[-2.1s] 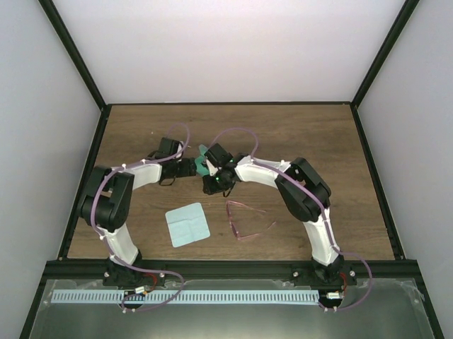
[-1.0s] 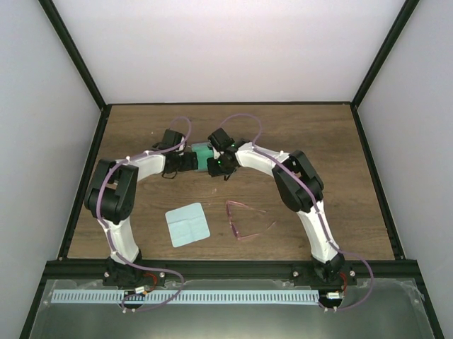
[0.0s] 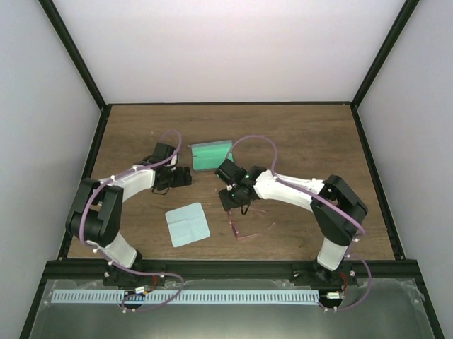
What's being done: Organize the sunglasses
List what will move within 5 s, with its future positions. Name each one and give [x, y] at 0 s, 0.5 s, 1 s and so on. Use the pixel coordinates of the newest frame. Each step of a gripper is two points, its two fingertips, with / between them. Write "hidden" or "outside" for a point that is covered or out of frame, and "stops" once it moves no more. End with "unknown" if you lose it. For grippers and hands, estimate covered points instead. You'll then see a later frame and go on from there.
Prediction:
pink sunglasses: [245, 220] [248, 218] [252, 216] [253, 213] [255, 212] [262, 205] [272, 184] [273, 172] stops
robot's left gripper: [171, 183]/[192, 179] [171, 182]/[191, 178] [171, 182]/[191, 178] [171, 182]/[191, 178] [171, 183]/[192, 179] [171, 183]/[192, 180] [172, 184]/[192, 180] [172, 184]/[192, 180] [172, 184]/[192, 180] [167, 190]/[174, 189] [165, 194]/[174, 192]
robot's right gripper: [223, 204]/[236, 200] [228, 204]/[232, 203] [238, 190]/[241, 189] [236, 183]/[243, 182] [235, 193]/[242, 192] [238, 191]/[239, 191] [256, 165]/[257, 165] [238, 162]/[251, 160] [211, 204]/[219, 200] [198, 200]/[205, 196] [195, 207]/[202, 202]

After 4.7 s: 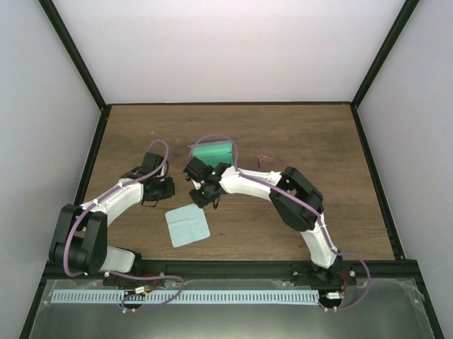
light blue cleaning cloth: [188, 225] [188, 225] [188, 225] [188, 222] [196, 214] [198, 210] stops
robot's left gripper: [168, 192]/[171, 191] [165, 195]/[174, 192] [165, 195]/[174, 193] [170, 182]/[181, 180] [168, 186]/[187, 179] [177, 192]/[190, 188] [178, 191]/[186, 189] [173, 195]/[185, 192] [174, 199]/[182, 197] [182, 195]/[183, 195] [182, 196]/[183, 196]
robot's right gripper: [196, 202]/[203, 198] [195, 206]/[201, 202] [197, 204]/[198, 203] [198, 201]/[198, 201] [209, 194]/[209, 194] [212, 190]/[212, 190] [209, 187]/[209, 187] stops

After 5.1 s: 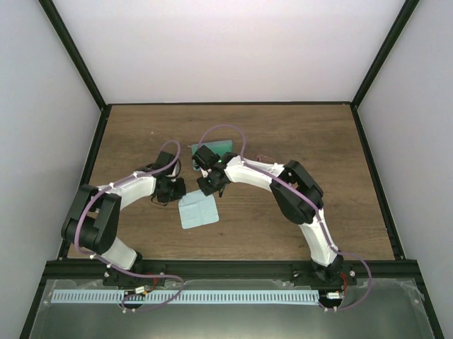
light blue cleaning cloth: [198, 208] [198, 208] [198, 210] [198, 212] [199, 214] [199, 215] stops
robot's left gripper: [182, 196]/[182, 196] [181, 195]/[182, 195] [182, 196]/[183, 196] [182, 198]/[183, 198] [182, 205]/[182, 205] [184, 209]/[184, 209] [183, 213]/[184, 213] [183, 216]/[184, 216] [179, 221]/[182, 221] [180, 209]/[186, 208] [191, 202]/[191, 202]
robot's right gripper: [208, 187]/[208, 187] [208, 187]/[208, 187] [211, 192]/[211, 192] [211, 196]/[211, 196] [210, 200]/[210, 200] [213, 203]/[213, 203] [214, 206]/[214, 206] [214, 208]/[214, 208] [214, 208]/[214, 208] [211, 210]/[217, 207] [207, 207]/[207, 207]

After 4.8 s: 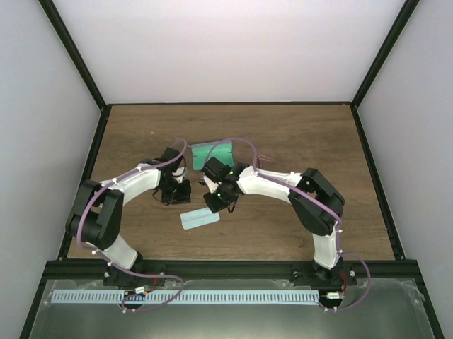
robot's left gripper: [188, 202]/[190, 201] [193, 201]/[194, 201] [199, 206]/[199, 206] [195, 211]/[195, 211] stops
robot's right gripper: [211, 209]/[211, 209] [202, 208]/[202, 208] [201, 209]/[201, 209] [199, 210]/[199, 210] [199, 213]/[199, 213] [199, 213]/[199, 213] [199, 214]/[199, 214] [201, 213]/[201, 213] [201, 208]/[203, 207] [205, 217]/[207, 216] [206, 222]/[208, 221]

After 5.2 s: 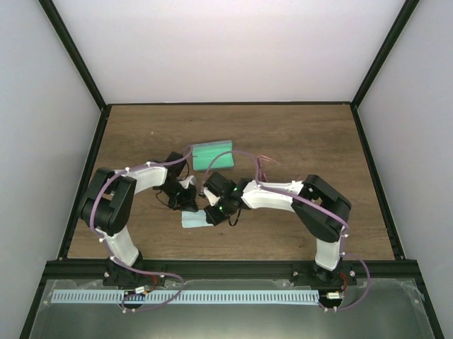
light blue cleaning cloth: [200, 218] [200, 218] [200, 218] [200, 218] [200, 218] [200, 218] [200, 218] [201, 216] [205, 203] [208, 183] [212, 165]
robot's left gripper: [197, 210]/[197, 210] [189, 192]/[199, 190] [179, 212]/[193, 209] [174, 224]/[189, 221] [173, 224]/[188, 222] [176, 223]/[188, 221] [184, 220]/[189, 219] [188, 219]/[188, 219] [194, 200]/[194, 200] [201, 183]/[202, 183] [205, 165]/[206, 165]
robot's right gripper: [207, 221]/[209, 220] [209, 208]/[220, 204] [212, 213]/[223, 208] [212, 217]/[222, 213] [211, 221]/[220, 216] [213, 220]/[217, 219] [215, 220]/[216, 219] [215, 219]/[215, 219] [215, 205]/[215, 205] [219, 172]/[219, 172] [220, 161]/[220, 161]

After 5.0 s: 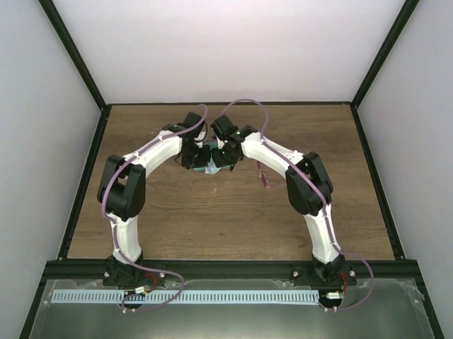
robot's left gripper: [206, 166]/[206, 165] [202, 160]/[203, 160] [201, 156]/[202, 156] [202, 159]/[202, 159] [201, 162]/[202, 162] [200, 163]/[200, 163] [198, 163]/[201, 163] [195, 161]/[202, 160] [194, 161]/[205, 159] [191, 156]/[211, 152] [198, 156]/[206, 155]
robot's right gripper: [221, 161]/[221, 161] [223, 159]/[224, 159] [224, 158]/[224, 157] [224, 159]/[225, 159] [226, 158]/[227, 158] [226, 160]/[227, 159] [226, 162]/[228, 162] [225, 162]/[231, 160] [224, 157]/[231, 156] [220, 157]/[223, 156] [220, 162]/[223, 162]

